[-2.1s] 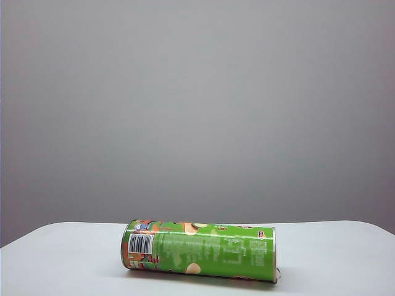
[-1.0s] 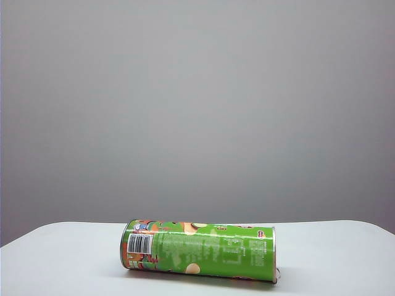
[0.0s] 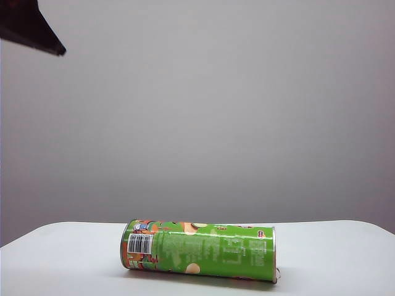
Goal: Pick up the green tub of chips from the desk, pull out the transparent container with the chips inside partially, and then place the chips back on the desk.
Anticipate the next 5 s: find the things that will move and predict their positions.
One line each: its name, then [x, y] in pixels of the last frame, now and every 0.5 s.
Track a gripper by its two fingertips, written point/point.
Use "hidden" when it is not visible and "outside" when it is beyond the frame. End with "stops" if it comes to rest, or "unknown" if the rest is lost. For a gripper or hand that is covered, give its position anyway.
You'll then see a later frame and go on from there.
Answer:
green tub of chips: [199, 250] [199, 250] [199, 250] [199, 250] [199, 251] [198, 251] [200, 247] [203, 239] [216, 184] [237, 142] [250, 142]
robot's left gripper: [58, 55]/[62, 55] [114, 118]/[116, 120] [126, 158]/[122, 174] [160, 174]/[147, 194] [169, 215]/[155, 239] [172, 241]/[158, 270] [180, 247]/[168, 276] [179, 247]/[174, 268] [191, 189]/[188, 205] [221, 162]/[217, 175] [218, 160]/[214, 176]
robot's right gripper: outside [384, 106]/[385, 107] [361, 129]/[361, 130] [349, 136]/[349, 137] [348, 158]/[348, 159] [353, 164]/[353, 165] [355, 166]/[355, 167] [354, 166]/[355, 166] [360, 117]/[362, 120] [346, 82]/[352, 101] [346, 82]/[351, 100]

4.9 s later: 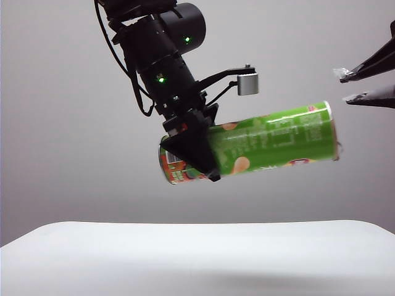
green tub of chips: [249, 144] [256, 134] [266, 128] [260, 142] [262, 142] [271, 137] [274, 139] [269, 141] [231, 152] [230, 153] [200, 160]
transparent container with chips: hidden hidden hidden hidden hidden hidden hidden hidden [295, 140] [283, 142] [246, 152]
robot's left gripper: [221, 160]/[217, 176] [225, 153]/[222, 168] [237, 150]/[234, 163] [222, 170]/[218, 184] [229, 162]/[227, 176] [238, 157]/[236, 171] [243, 160]/[242, 175] [240, 160]/[239, 175] [200, 172]/[197, 185] [215, 167]/[215, 178] [186, 172]/[186, 183]
robot's right gripper: [345, 79]/[351, 99] [349, 93]/[354, 107] [349, 92]/[353, 105] [348, 90]/[353, 106] [349, 93]/[354, 109] [349, 96]/[355, 111] [335, 102]/[342, 116] [342, 110]/[342, 112] [366, 108]/[366, 109] [358, 99]/[366, 115] [371, 80]/[383, 116]

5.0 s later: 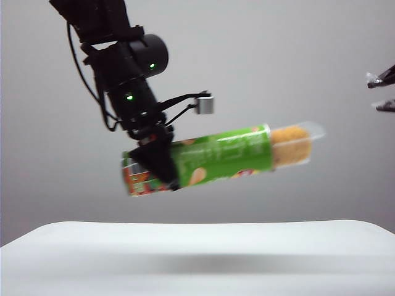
green tub of chips: [198, 161] [175, 177] [184, 192] [177, 235] [179, 255] stops
transparent container with chips: [244, 153] [220, 175] [231, 187] [225, 232] [227, 252] stops
robot's left gripper: [181, 174]/[181, 184] [148, 192]/[148, 200] [160, 203]/[160, 207] [150, 257]/[150, 265] [151, 267]/[154, 281] [143, 253]/[152, 270] [114, 185]/[122, 195] [55, 6]/[68, 9] outside outside outside
robot's right gripper: [372, 82]/[381, 110] outside [375, 23]/outside outside outside outside outside outside outside outside outside

